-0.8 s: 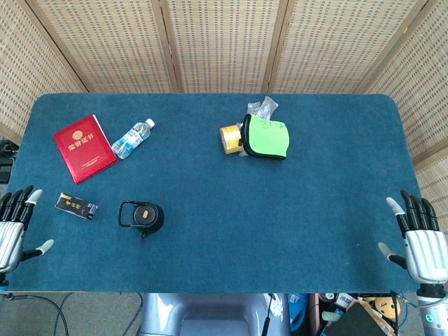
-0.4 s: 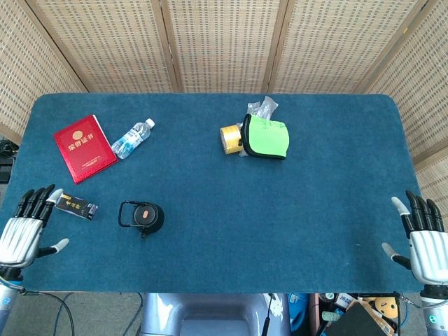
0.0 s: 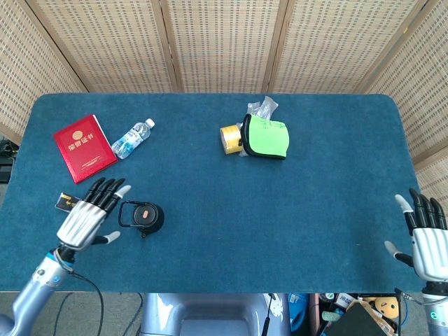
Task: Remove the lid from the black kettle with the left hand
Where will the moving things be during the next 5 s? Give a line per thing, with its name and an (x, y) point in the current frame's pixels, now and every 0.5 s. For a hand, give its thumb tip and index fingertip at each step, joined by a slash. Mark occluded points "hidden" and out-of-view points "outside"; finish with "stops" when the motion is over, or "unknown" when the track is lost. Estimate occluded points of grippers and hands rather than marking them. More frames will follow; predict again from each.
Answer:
black kettle: (143, 218) (143, 218) (143, 218) (139, 205) (136, 195) stops
round black kettle lid: (145, 214) hidden hidden hidden (135, 195) (135, 195) (135, 195) (135, 195) (135, 195) (137, 191) (156, 196)
left robot hand: (120, 233)/(130, 186) (162, 232)/(181, 190) (153, 232)/(170, 190) (138, 218)/(151, 175) (126, 205)/(135, 166) (130, 194)/(134, 181) (132, 196)/(135, 186) (134, 198)/(137, 190) (134, 199)/(137, 192) (137, 194)/(139, 187) (156, 198)/(158, 192)

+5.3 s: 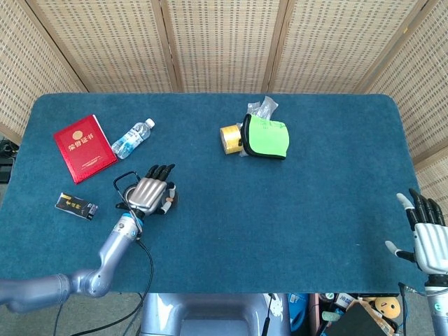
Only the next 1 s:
left robot hand: (169, 202)/(171, 197) (169, 209)/(179, 170) (113, 198)/(110, 147)

